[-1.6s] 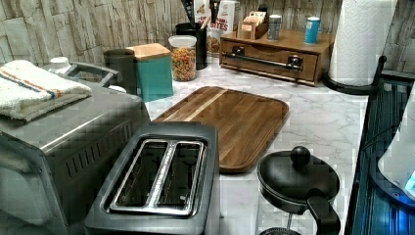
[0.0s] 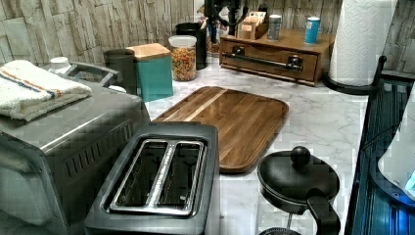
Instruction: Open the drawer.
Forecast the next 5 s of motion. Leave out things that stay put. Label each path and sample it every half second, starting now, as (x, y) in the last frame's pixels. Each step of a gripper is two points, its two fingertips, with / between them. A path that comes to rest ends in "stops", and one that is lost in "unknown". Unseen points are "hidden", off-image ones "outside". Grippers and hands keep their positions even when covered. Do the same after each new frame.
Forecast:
wooden drawer with black handle: (273, 56) (273, 56) (273, 56) (273, 56) (273, 56) (273, 56) (273, 56) (272, 56) (270, 58) (262, 63) (254, 68)
black robot gripper: (213, 38)/(231, 36) (232, 38)/(248, 33) (250, 38)/(265, 30) (248, 42)/(261, 33) (241, 49)/(255, 39) (244, 60)/(259, 50) (246, 71)/(261, 60) (246, 78)/(260, 65) (241, 77)/(255, 66) (228, 83)/(245, 71) (215, 90)/(234, 77)

